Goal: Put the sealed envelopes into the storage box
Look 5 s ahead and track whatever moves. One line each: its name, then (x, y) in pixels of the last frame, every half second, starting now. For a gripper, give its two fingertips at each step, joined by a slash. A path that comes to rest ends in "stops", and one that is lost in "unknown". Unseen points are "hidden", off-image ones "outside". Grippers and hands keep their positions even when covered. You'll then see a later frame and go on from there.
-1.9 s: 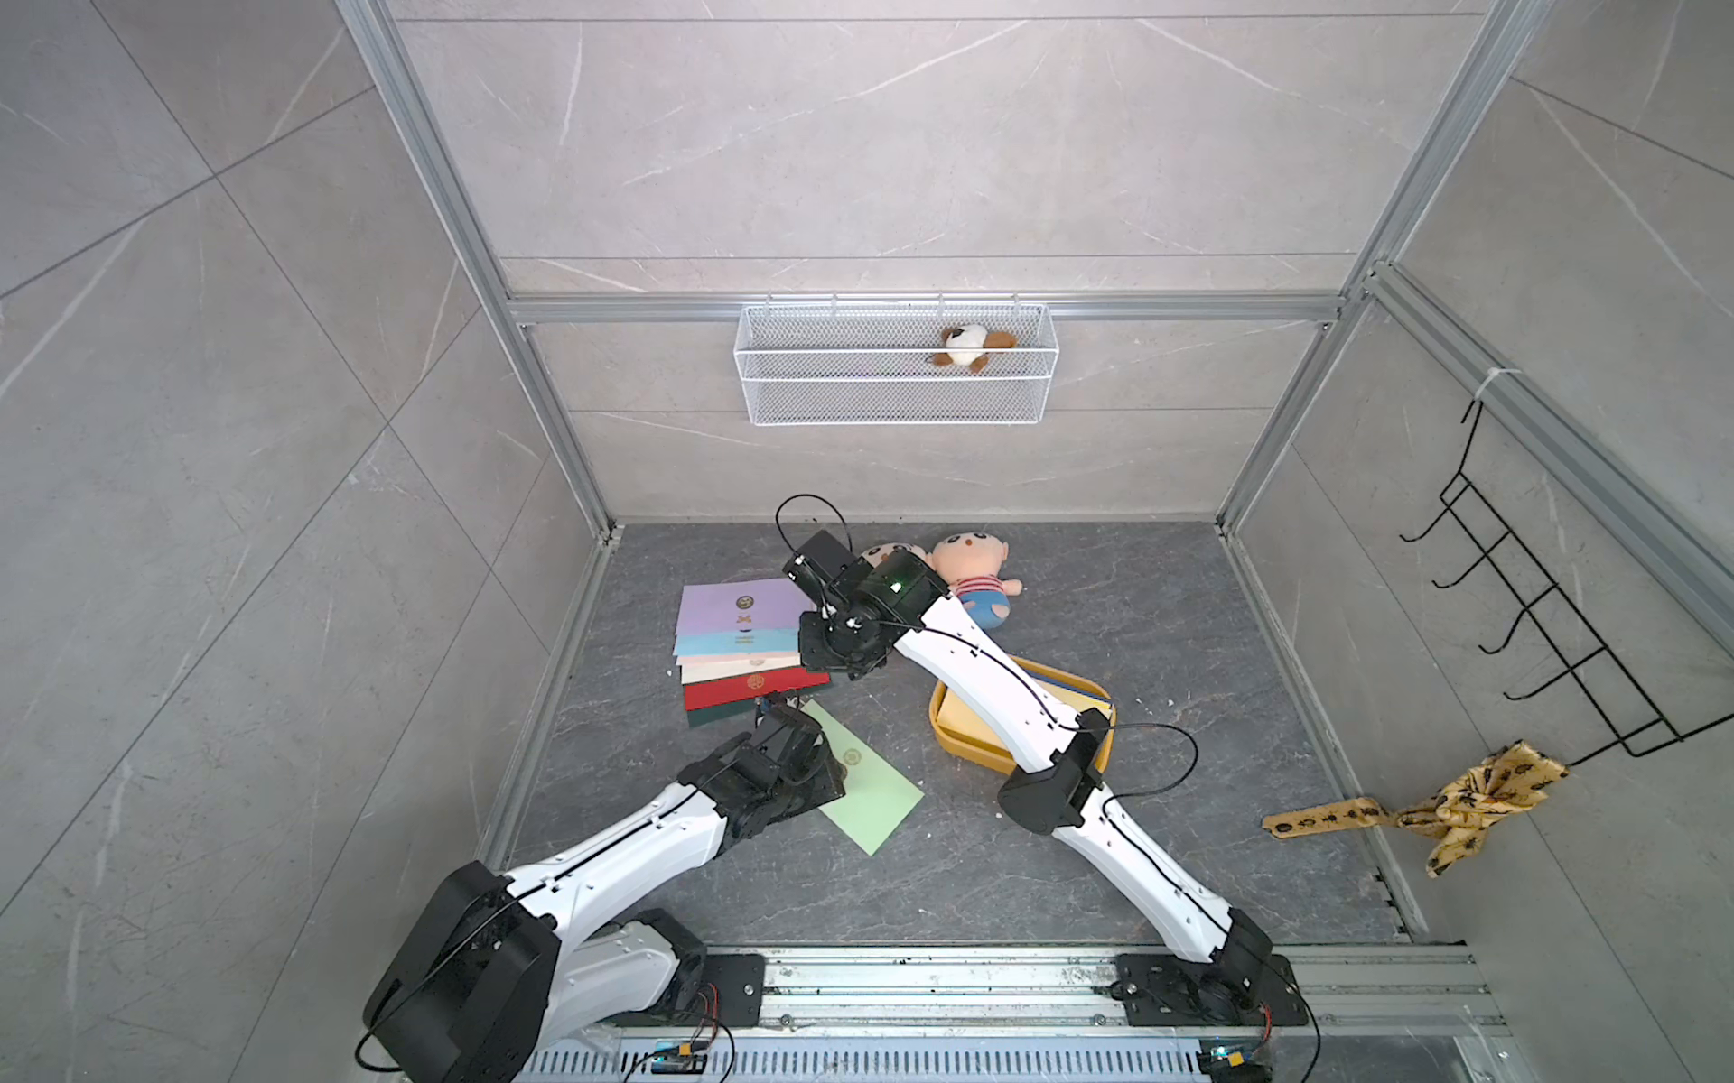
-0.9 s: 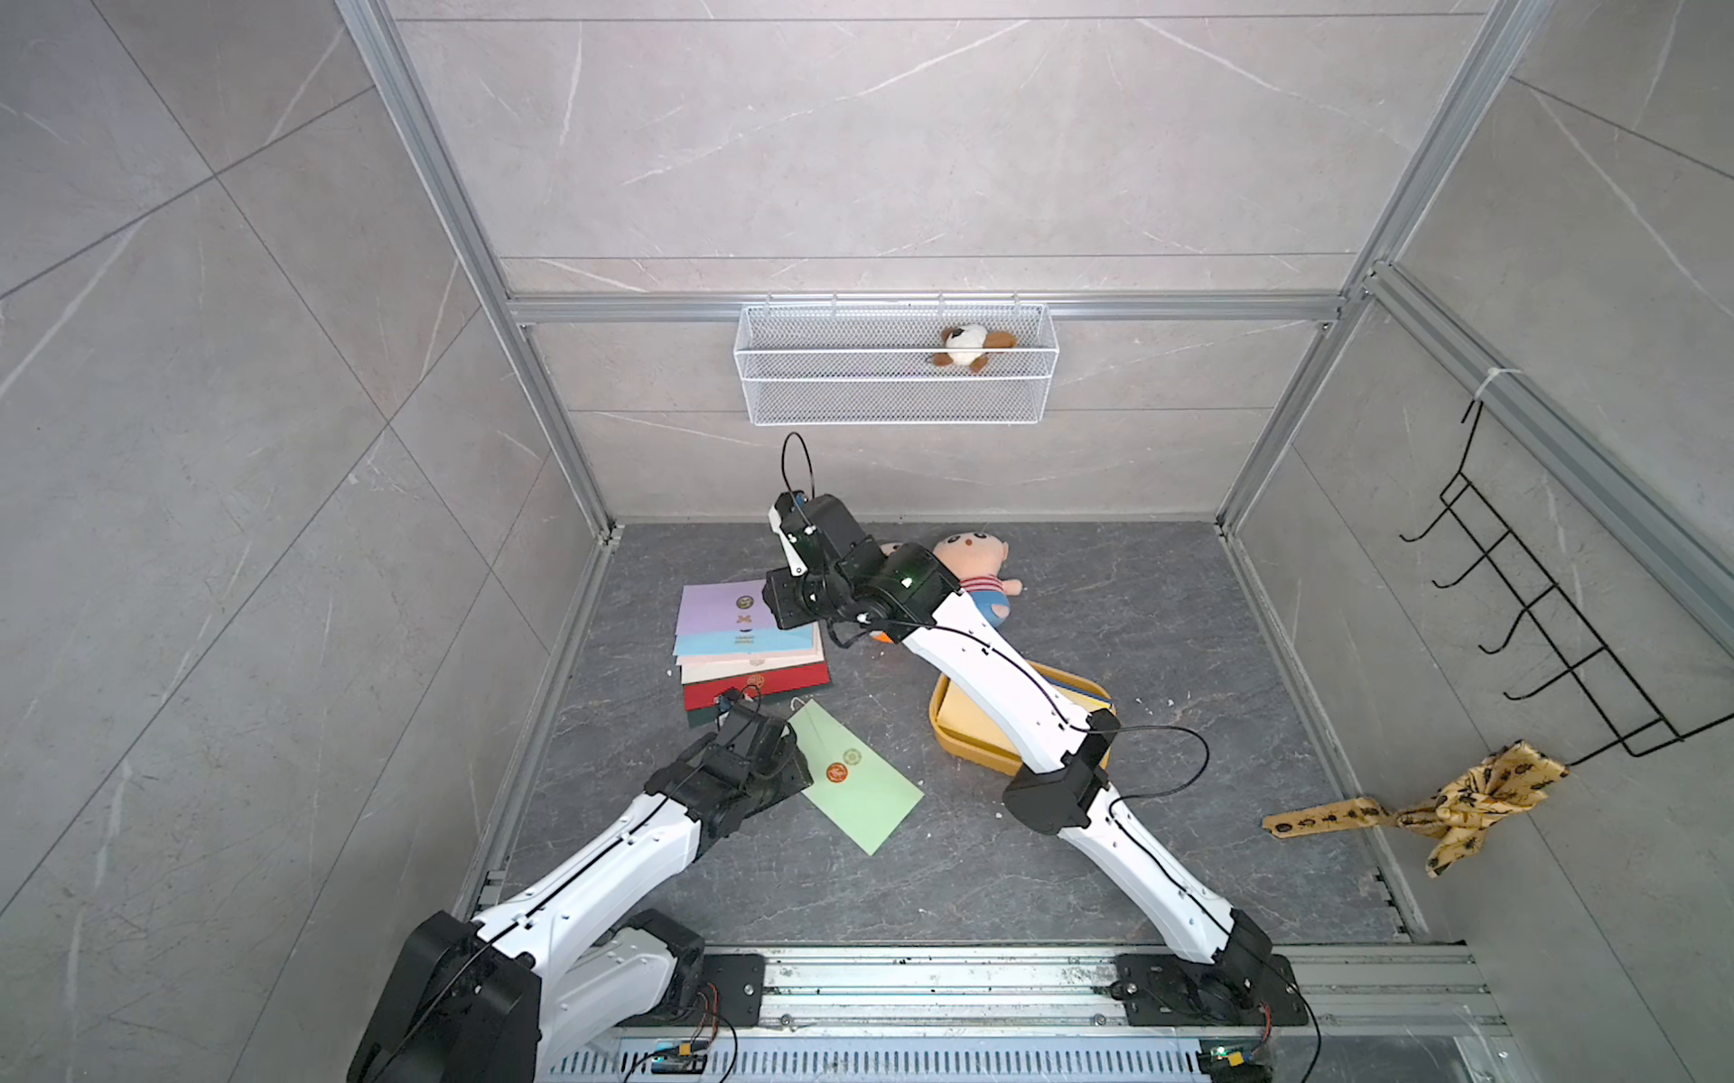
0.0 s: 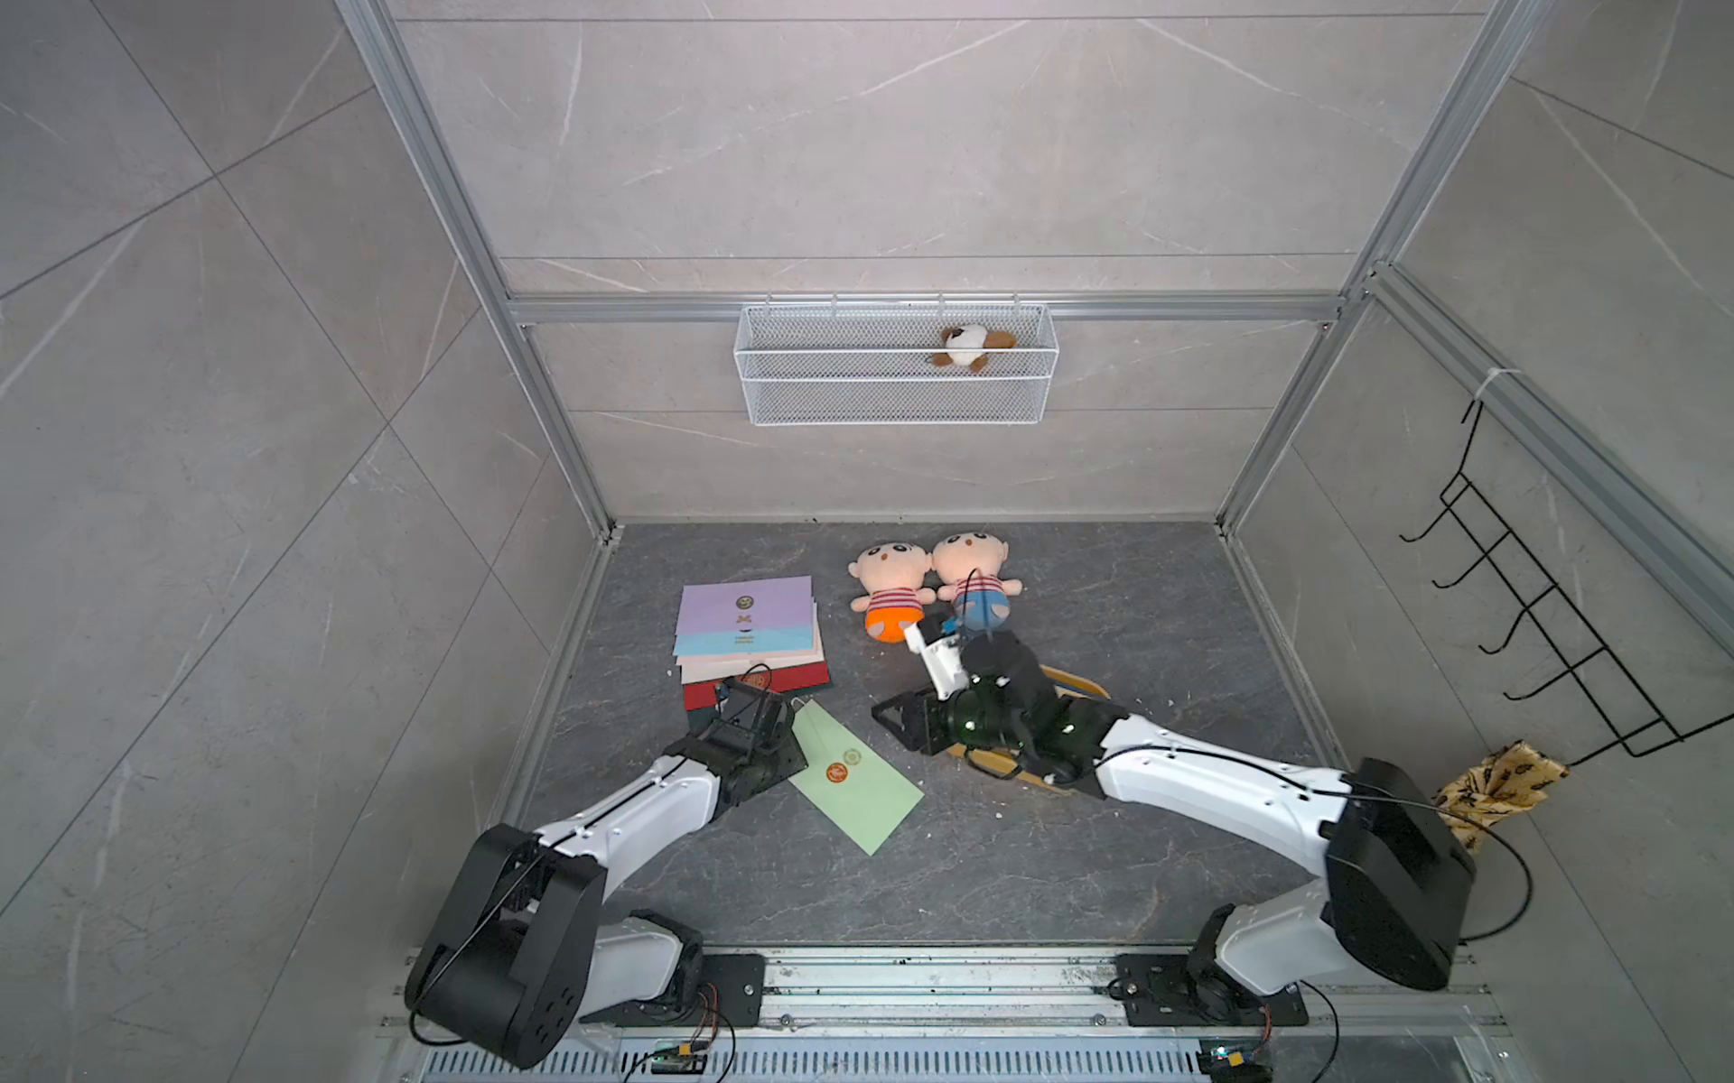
robot's left gripper: (768, 761)/(799, 744) (780, 714)/(806, 701) (781, 722)/(807, 709) (772, 747)/(798, 731) (771, 758)/(797, 741) (794, 802)/(818, 786) (835, 810)/(855, 796) stops
robot's right gripper: (872, 709)/(895, 701) (877, 807)/(902, 812) (889, 800)/(913, 815) (877, 788)/(899, 806) (845, 755)/(866, 771) (841, 718)/(868, 717) (856, 761)/(880, 751) (854, 753)/(876, 740) (851, 755)/(872, 741) (847, 761)/(866, 749) (852, 740)/(873, 725)

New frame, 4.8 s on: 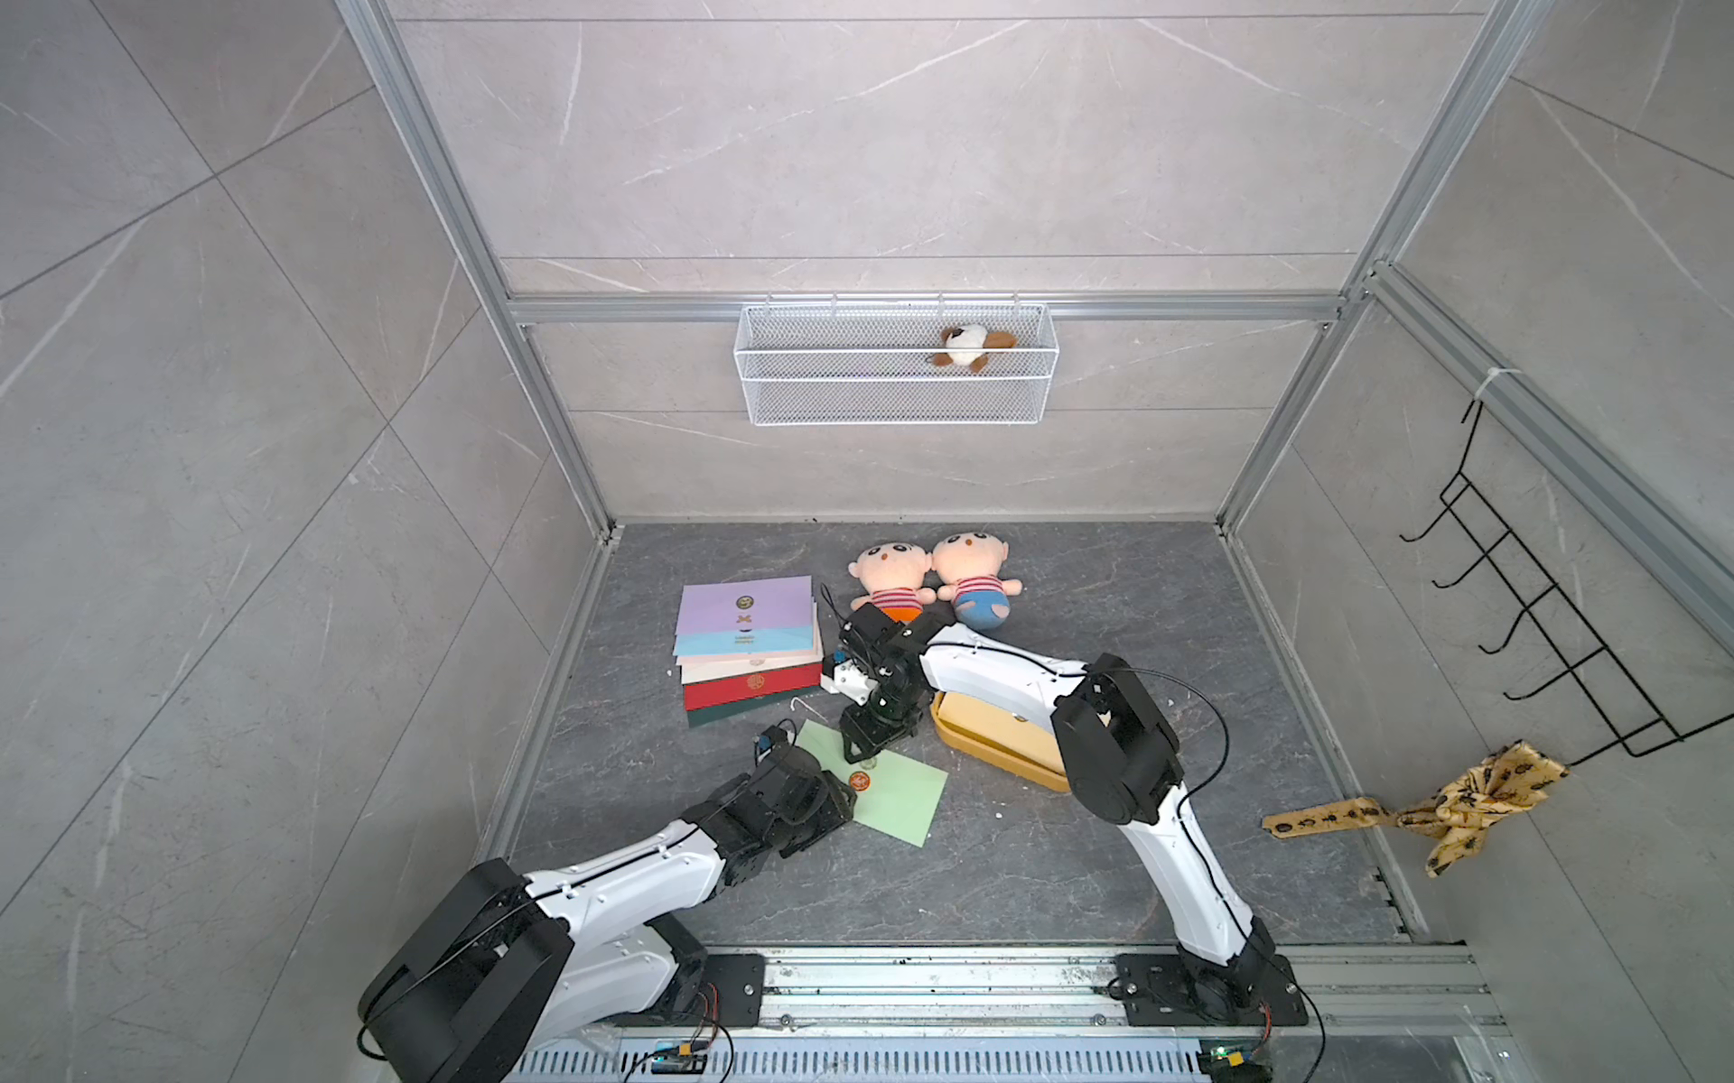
light green envelope: (870, 782) (870, 780) (870, 777) (870, 777) (870, 777) (870, 777) (867, 777) (865, 773) (869, 780) (878, 754) (967, 700)
robot's left gripper: (836, 805)/(857, 791) (836, 803)/(848, 794) (837, 798)/(842, 794) (837, 798)/(839, 796) (838, 797)/(839, 796) (838, 798)/(839, 797) (837, 798)/(839, 797) (837, 798)/(839, 797) (838, 797)/(839, 796) (828, 797)/(844, 786) (799, 816)/(823, 800)
robot's right gripper: (849, 761)/(869, 748) (854, 745)/(874, 728) (860, 757)/(878, 740) (857, 745)/(875, 728) (856, 751)/(873, 733) (854, 753)/(871, 736) (851, 751)/(867, 738) (847, 738)/(864, 728) (847, 756)/(862, 748) (866, 738)/(867, 737) (985, 638)/(985, 637)

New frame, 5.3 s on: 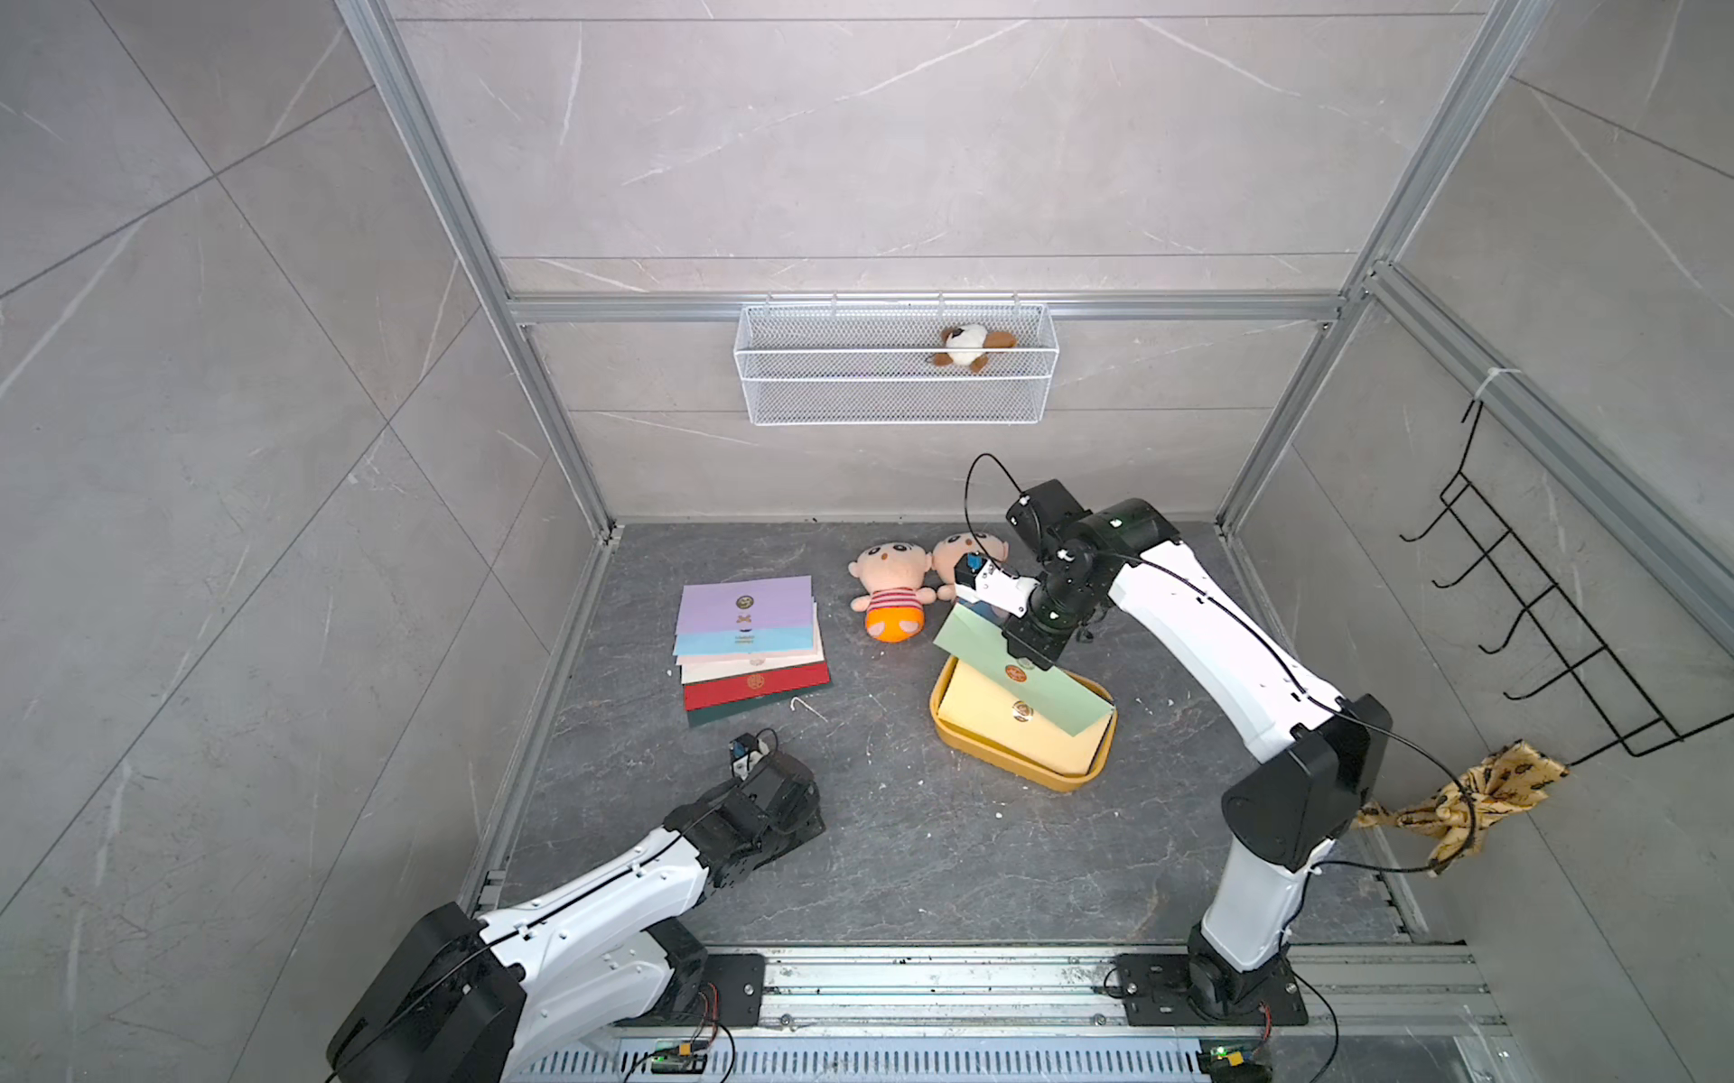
light green envelope: (1024, 669) (1024, 684) (1025, 689) (1031, 701) stops
purple envelope: (745, 612) (745, 612) (745, 612) (745, 612) (745, 612) (745, 612) (746, 612) (758, 630) (797, 697) (818, 748) (816, 764)
light blue envelope: (745, 628) (745, 628) (745, 628) (745, 628) (745, 628) (745, 628) (746, 628) (759, 646) (802, 716) (827, 766) (831, 781)
cream envelope: (748, 650) (748, 650) (748, 650) (748, 650) (748, 650) (748, 650) (748, 650) (762, 667) (807, 729) (836, 781) (841, 795)
red envelope: (753, 674) (753, 674) (753, 674) (753, 674) (753, 674) (753, 674) (754, 674) (768, 690) (812, 749) (845, 800) (851, 814)
dark green envelope: (753, 688) (753, 688) (753, 688) (753, 688) (753, 688) (753, 688) (754, 688) (768, 703) (812, 760) (843, 813) (845, 826)
robot's left gripper: (796, 817)/(821, 801) (795, 818)/(820, 803) (795, 817)/(821, 802) (797, 815)/(822, 800) (796, 815)/(823, 799) (749, 740)/(780, 715) (709, 593)/(736, 569) (720, 603)/(745, 585) (762, 686)/(791, 670) (777, 754)/(811, 734) (757, 808)/(787, 784)
robot's right gripper: (1014, 653)/(1014, 652) (1013, 672)/(1013, 672) (1011, 676)/(1012, 675) (1024, 686)/(1024, 685) (1012, 700)/(1019, 686) (1024, 650)/(1041, 634) (1014, 715)/(1034, 706) (1003, 717)/(1022, 710) (999, 714)/(1017, 708) (959, 757)/(979, 750) (836, 734)/(859, 725)

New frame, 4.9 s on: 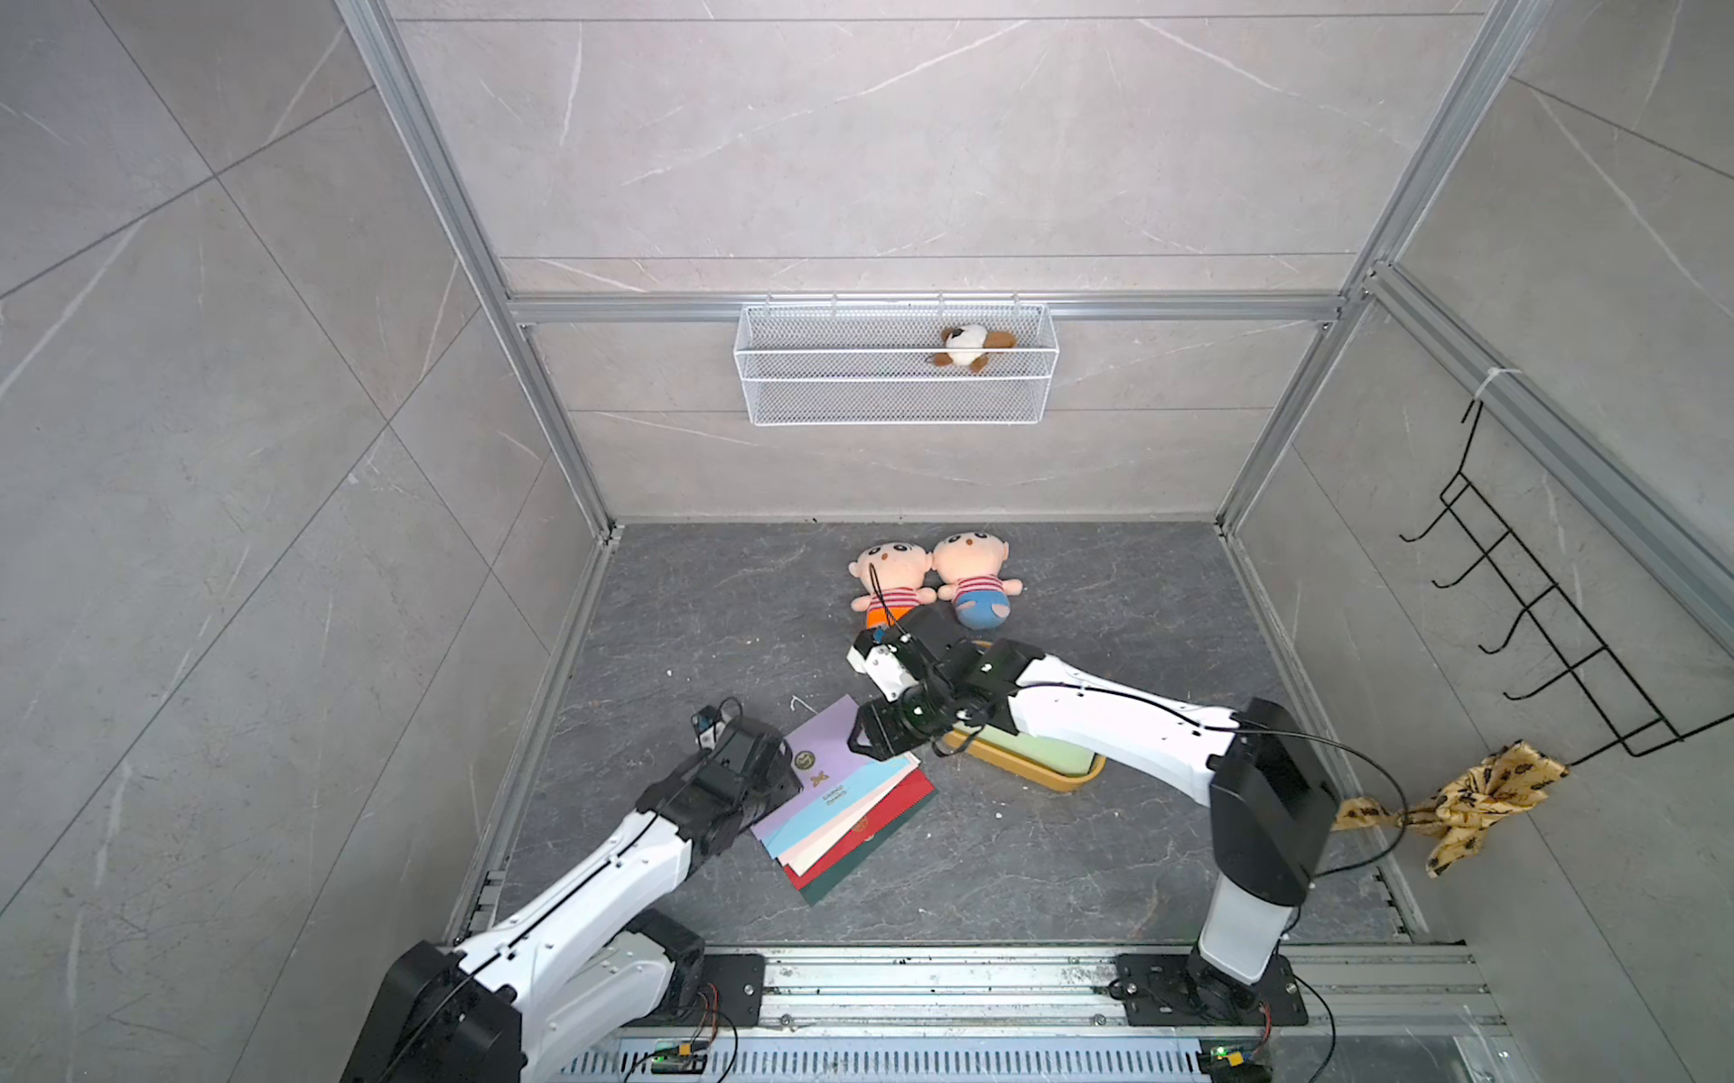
purple envelope: (813, 766) (825, 757) (828, 753) (829, 753) (826, 750) (820, 743) (816, 744) (809, 727) (849, 664) (897, 705) (912, 762)
robot's left gripper: (760, 788)/(791, 764) (762, 810)/(785, 790) (762, 811)/(784, 791) (762, 811)/(784, 791) (762, 810)/(784, 790) (762, 810)/(784, 790) (761, 810)/(783, 790) (752, 817)/(782, 789) (734, 752)/(764, 723) (739, 743)/(772, 720) (811, 699)/(857, 710)
robot's right gripper: (851, 748)/(873, 738) (820, 686)/(841, 680) (834, 678)/(858, 669) (844, 693)/(868, 684) (841, 706)/(863, 700) (831, 688)/(847, 684) (827, 690)/(841, 687) (828, 689)/(829, 688) (882, 572)/(882, 572) (977, 702)/(977, 700) (966, 748)/(966, 747)

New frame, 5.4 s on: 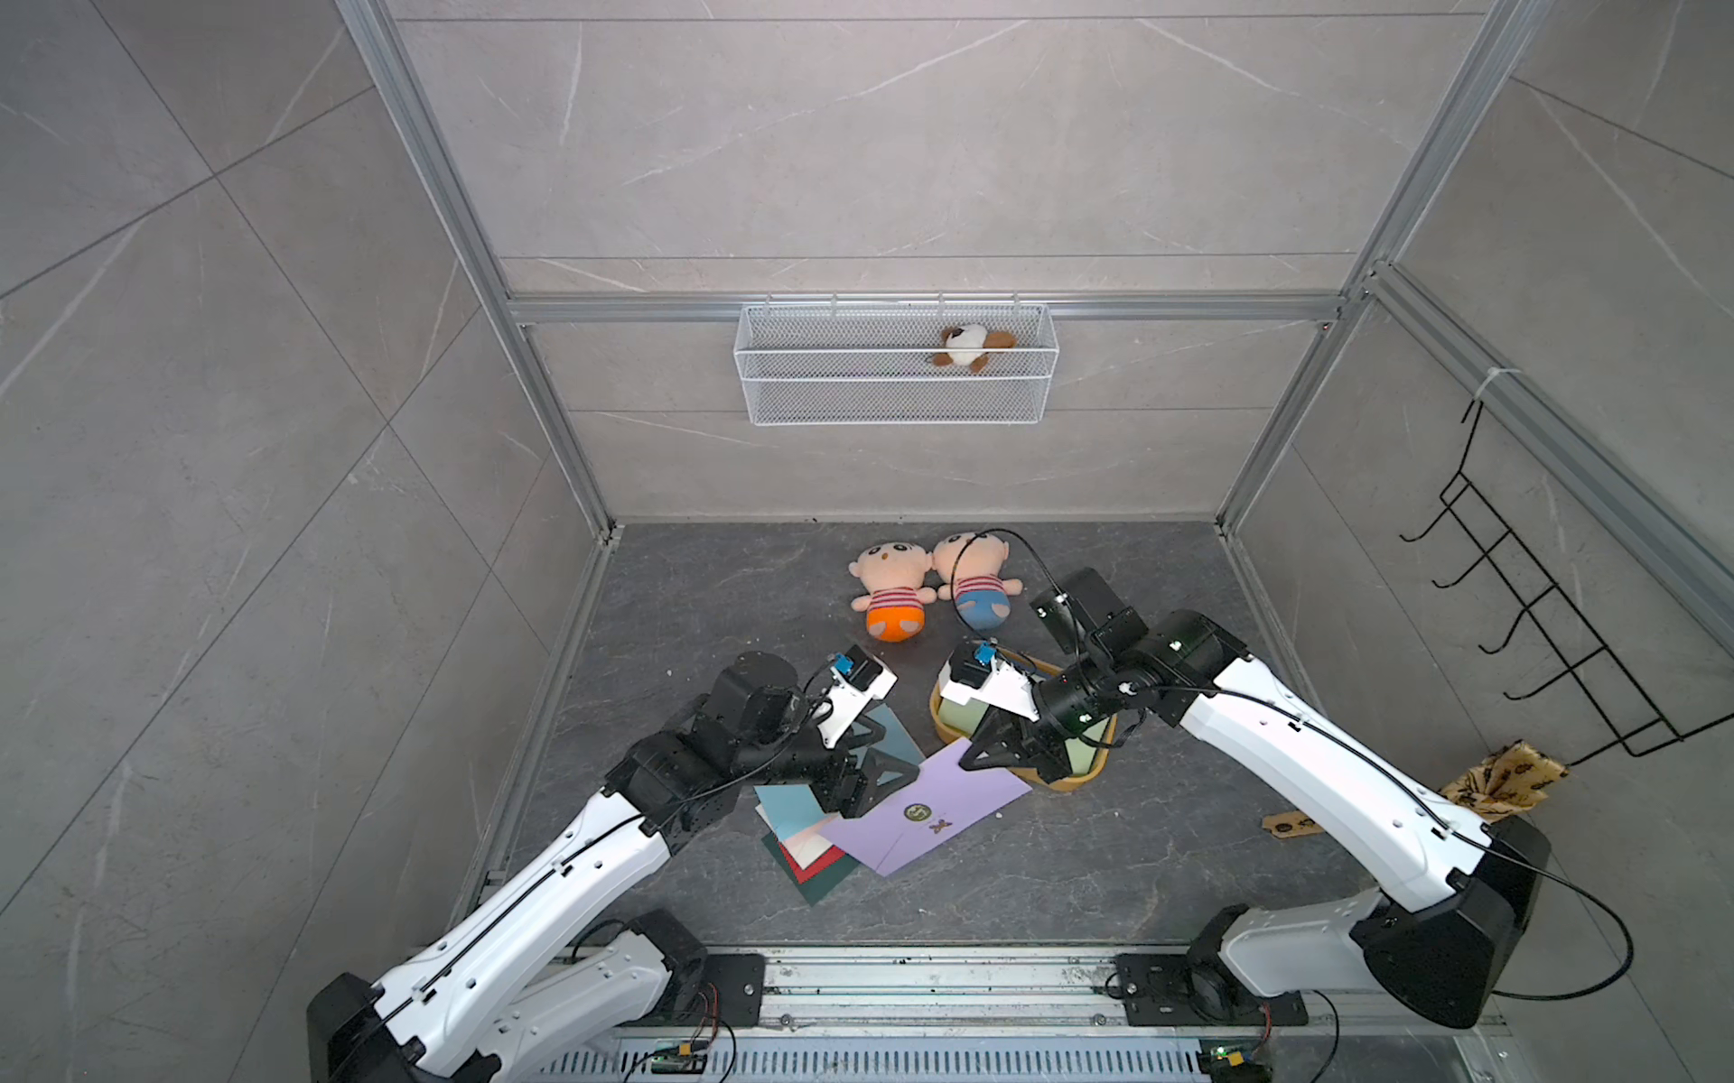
purple envelope: (924, 807) (917, 789) (900, 723) (900, 693) (904, 675) (956, 664) (1014, 690) (1026, 705) stops
robot's left gripper: (883, 730)/(911, 770) (901, 784)/(906, 793) (879, 732)/(879, 732) (871, 694)/(871, 694) (878, 690)/(878, 690) (819, 694)/(860, 700) (768, 737)/(817, 734) stops
robot's right gripper: (962, 764)/(962, 763) (961, 767)/(960, 763) (972, 682)/(987, 647) (947, 678)/(952, 657) (935, 678)/(935, 677) (976, 645)/(976, 644) (1023, 689)/(1023, 688) (1026, 703)/(1027, 702) (1018, 709)/(1019, 707) (1009, 688)/(1025, 663) (1027, 632)/(1054, 609)

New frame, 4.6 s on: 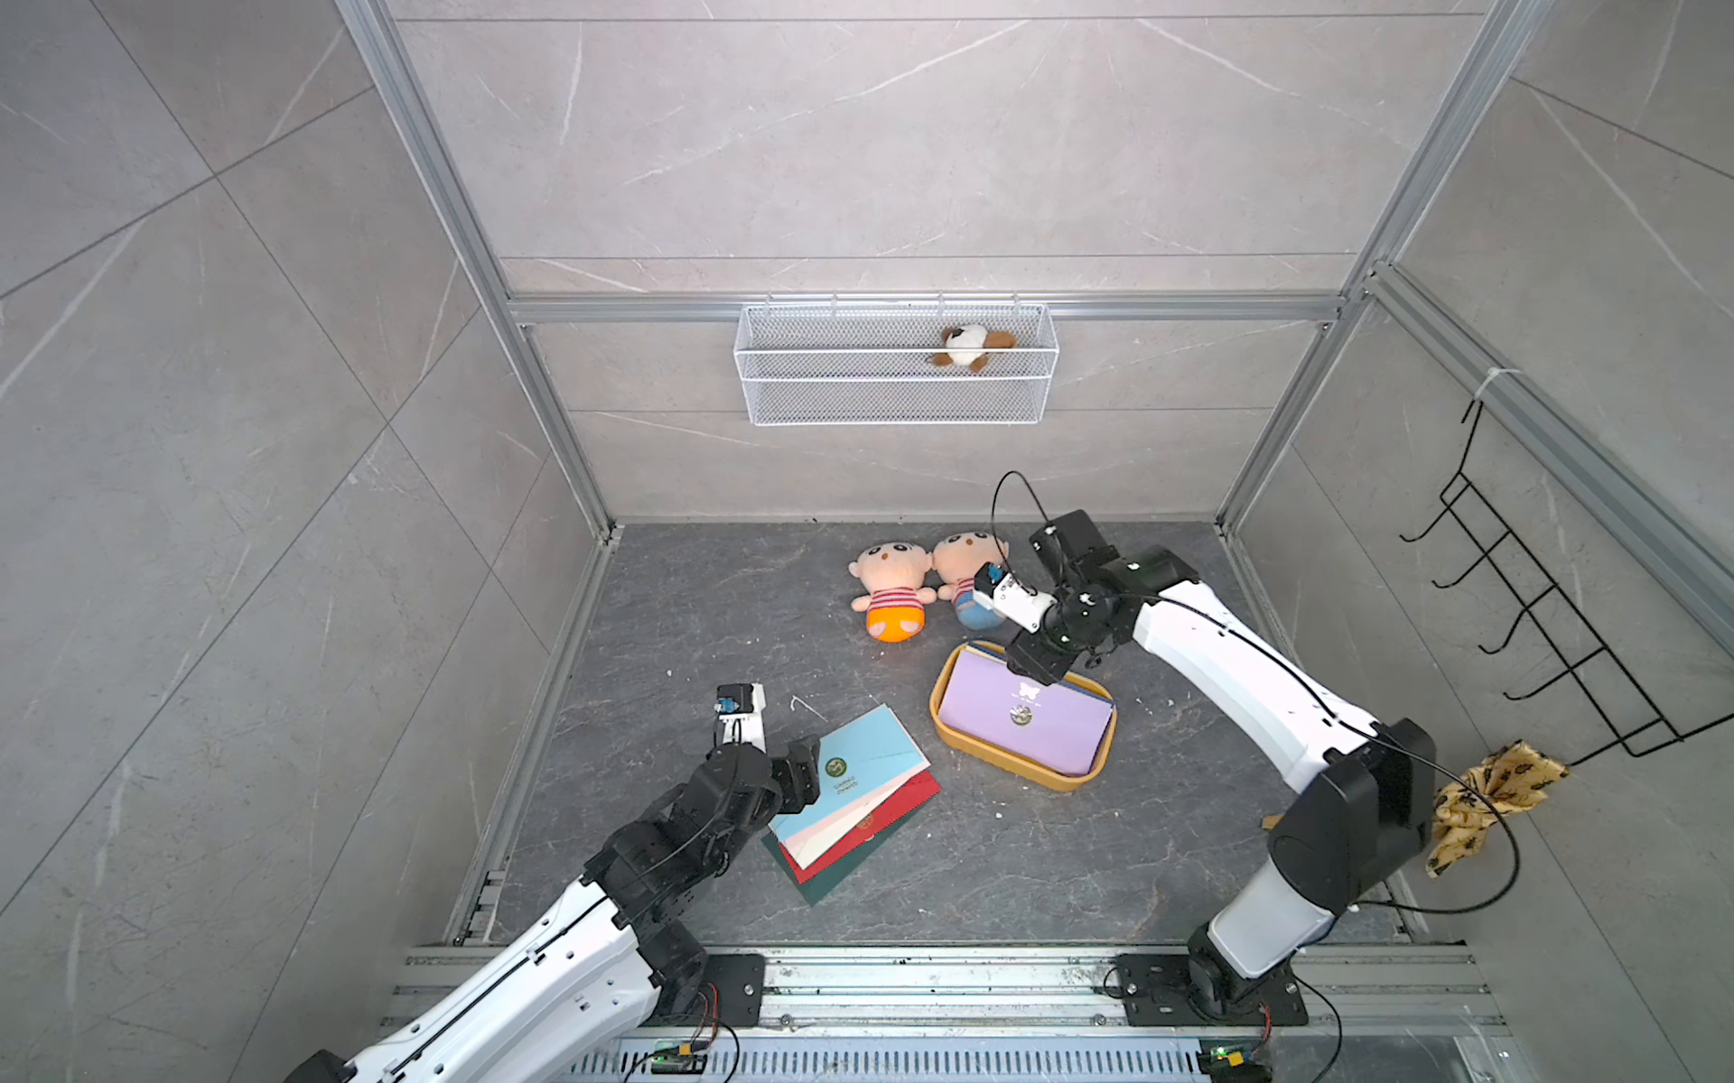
robot's left gripper: (766, 741)/(815, 737) (765, 743)/(815, 737) (759, 772)/(803, 754) (753, 783)/(793, 761) (759, 789)/(799, 768) (766, 802)/(799, 781) stops
robot's right gripper: (1012, 669)/(1031, 644) (1033, 628)/(1064, 606) (1068, 605)/(1105, 600) (1067, 597)/(1093, 598) (1018, 568)/(1039, 569) (881, 708)/(903, 703) (866, 720)/(892, 712) (869, 729)/(896, 721) (870, 728)/(900, 718) (870, 733)/(900, 723) (862, 740)/(891, 732)

